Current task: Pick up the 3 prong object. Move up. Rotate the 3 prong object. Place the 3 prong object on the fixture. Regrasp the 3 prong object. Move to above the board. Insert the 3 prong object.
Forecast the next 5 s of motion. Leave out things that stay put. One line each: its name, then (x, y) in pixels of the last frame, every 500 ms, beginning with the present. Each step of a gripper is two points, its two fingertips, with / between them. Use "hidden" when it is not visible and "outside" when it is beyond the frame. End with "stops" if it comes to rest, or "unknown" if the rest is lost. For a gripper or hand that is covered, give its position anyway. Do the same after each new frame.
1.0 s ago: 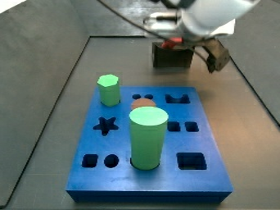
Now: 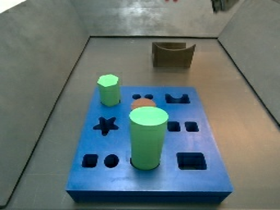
red three-prong object: (171, 0) hidden hidden hidden hidden hidden hidden (144, 8) (143, 19) (142, 46) (142, 70)
gripper: outside outside outside outside outside outside outside outside (158, 11)/(138, 5) (152, 51)/(139, 43) (150, 73)/(139, 64)

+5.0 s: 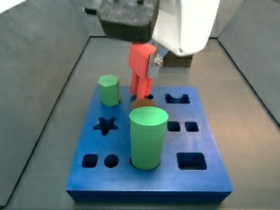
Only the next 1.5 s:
red three-prong object: (142, 70) (143, 73) (144, 81) (133, 88)
blue shape board: (148, 144) (148, 144) (149, 143) (138, 148)
green hexagonal peg: (109, 90) (109, 90) (110, 90) (101, 92)
green oval peg: (147, 137) (147, 137) (147, 137) (133, 141)
brown round peg: (143, 113) (143, 113) (144, 113) (134, 116)
gripper: (150, 73)/(139, 64) (152, 77)/(142, 68) (151, 87)/(143, 77) (136, 100)/(129, 90)

